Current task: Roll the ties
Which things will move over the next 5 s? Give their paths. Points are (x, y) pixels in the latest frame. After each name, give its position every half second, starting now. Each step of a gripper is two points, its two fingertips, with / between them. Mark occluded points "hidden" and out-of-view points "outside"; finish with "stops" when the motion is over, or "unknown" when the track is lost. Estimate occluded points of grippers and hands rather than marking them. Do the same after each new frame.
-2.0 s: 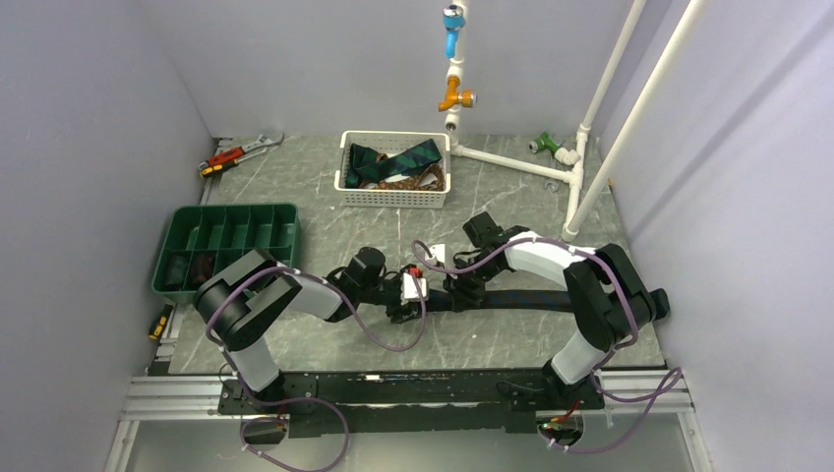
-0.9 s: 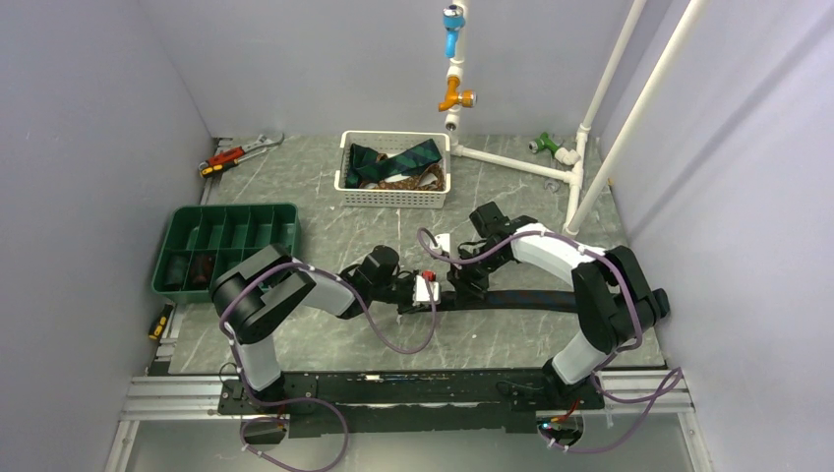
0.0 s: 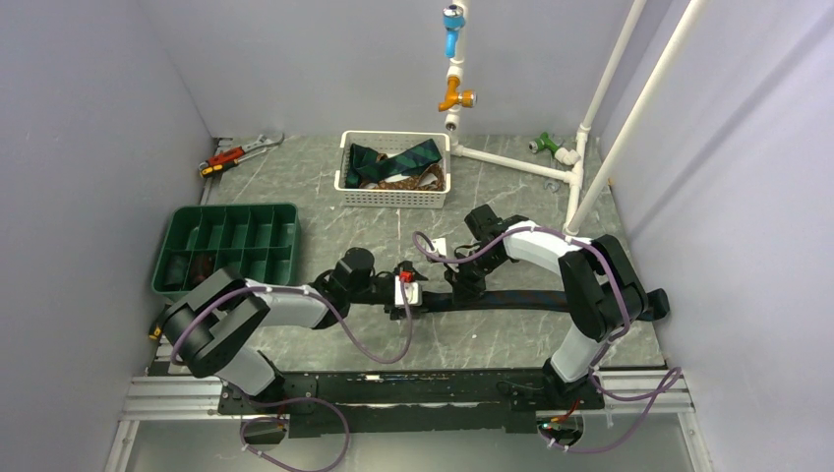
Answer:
robot's left gripper: (428, 282)/(428, 309) (428, 303)/(428, 309) (429, 300)/(427, 316) (433, 285)/(432, 319) (435, 300)/(434, 308) (434, 301)/(433, 308) (432, 300)/(432, 307) (411, 282)/(413, 310) (414, 296)/(415, 306) (442, 284)/(443, 296) (439, 293)/(439, 304)

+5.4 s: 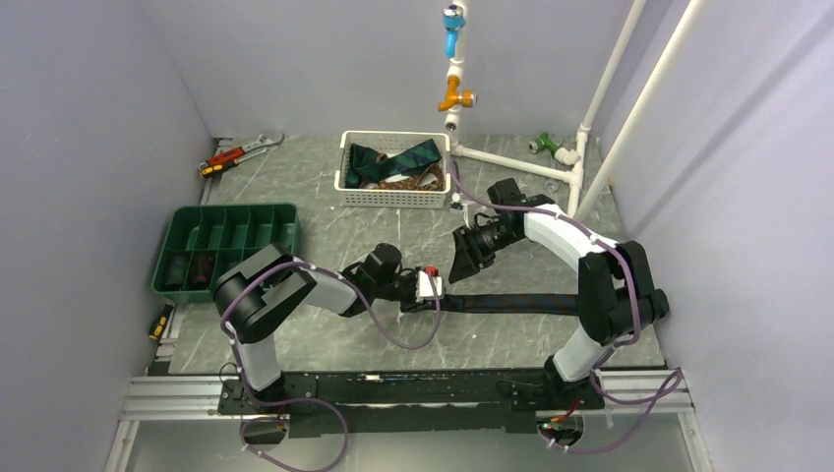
robot's left gripper: (439, 293)/(439, 305) (439, 293)/(439, 304) (439, 293)/(439, 305) (439, 293)/(439, 304) (439, 293)/(439, 305) (434, 287)/(434, 318) (441, 290)/(440, 325) (446, 286)/(446, 316) (446, 293)/(446, 304) (443, 296)/(443, 305) (421, 281)/(422, 311)
robot's right gripper: (449, 280)/(455, 276) (439, 282)/(446, 284) (436, 290)/(443, 292) (438, 290)/(448, 294) (435, 294)/(441, 297) (446, 299)/(447, 299) (444, 292)/(445, 292) (440, 286)/(440, 286) (445, 289)/(445, 289) (456, 295)/(457, 295) (459, 297)/(460, 297)

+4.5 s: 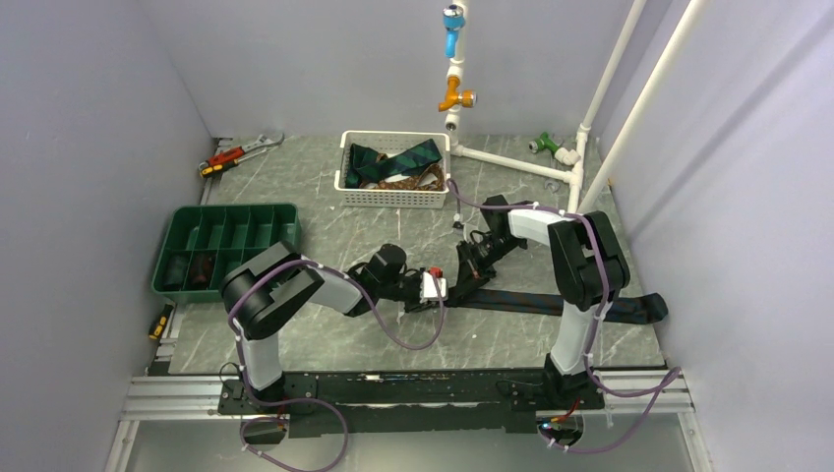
robot's left gripper: (443, 295)/(443, 305) (422, 280)/(423, 312) (455, 286)/(455, 313) (449, 293)/(449, 303) (421, 281)/(424, 310) (428, 287)/(429, 303) (459, 281)/(459, 296) (446, 283)/(448, 310) (425, 279)/(426, 306) (446, 285)/(446, 293) (456, 286)/(455, 295)

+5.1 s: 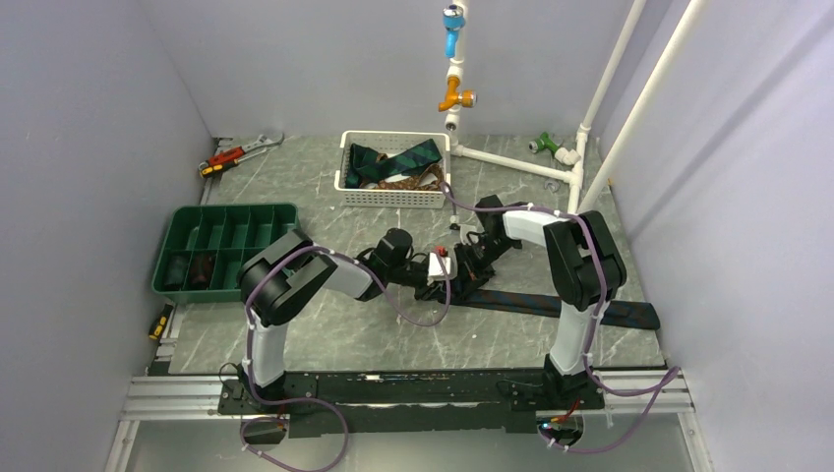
robot's left gripper: (455, 288)/(455, 296) (455, 289)/(454, 296) (455, 289)/(455, 297) (455, 288)/(455, 297) (453, 273)/(451, 303) (464, 279)/(460, 310) (458, 291)/(456, 300) (449, 289)/(448, 308) (449, 281)/(445, 312) (460, 291)/(456, 303) (457, 291)/(452, 310)
robot's right gripper: (457, 296)/(457, 296) (462, 285)/(470, 285) (454, 285)/(463, 287) (453, 290)/(460, 291) (464, 298)/(464, 298) stops

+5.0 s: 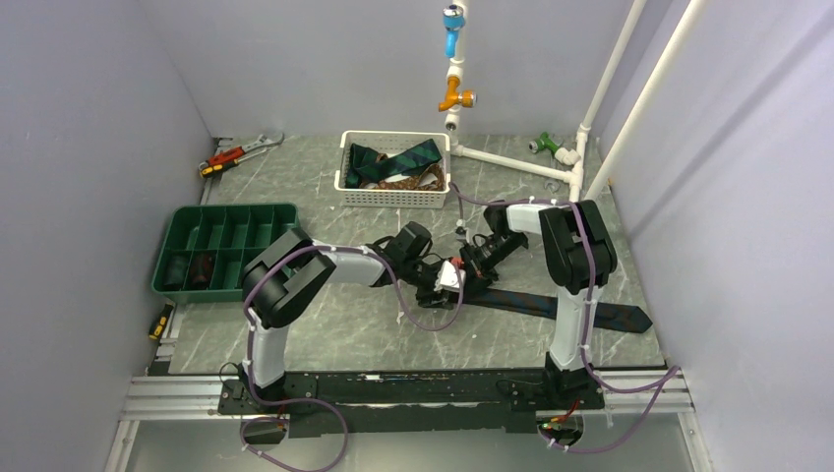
robot's left gripper: (457, 291)/(452, 310) (452, 295)/(451, 301) (441, 286)/(438, 312) (432, 282)/(431, 304) (459, 285)/(458, 300) (447, 286)/(447, 304) (442, 283)/(441, 316) (444, 288)/(443, 310) (448, 287)/(448, 299) stops

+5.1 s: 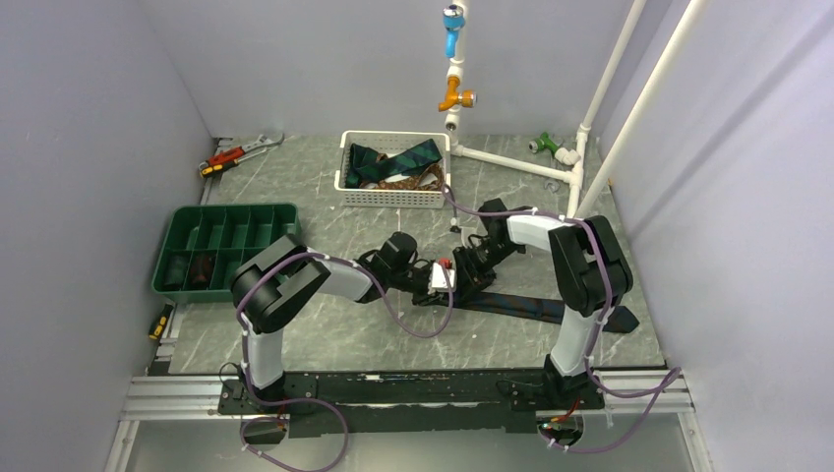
dark patterned tie: (532, 306) (532, 307) (533, 308) (532, 308) (535, 308) (531, 310) (530, 310) (529, 310) (524, 296) (523, 289) (523, 286)
robot's right gripper: (455, 299)/(460, 299) (456, 293)/(464, 293) (465, 300)/(466, 300) (467, 301)/(467, 301) (464, 298)/(471, 299) (458, 296)/(465, 297) (482, 290)/(491, 287) (550, 333)/(553, 329) (559, 316)/(563, 309) (514, 266)/(527, 253) (464, 272)/(478, 266)

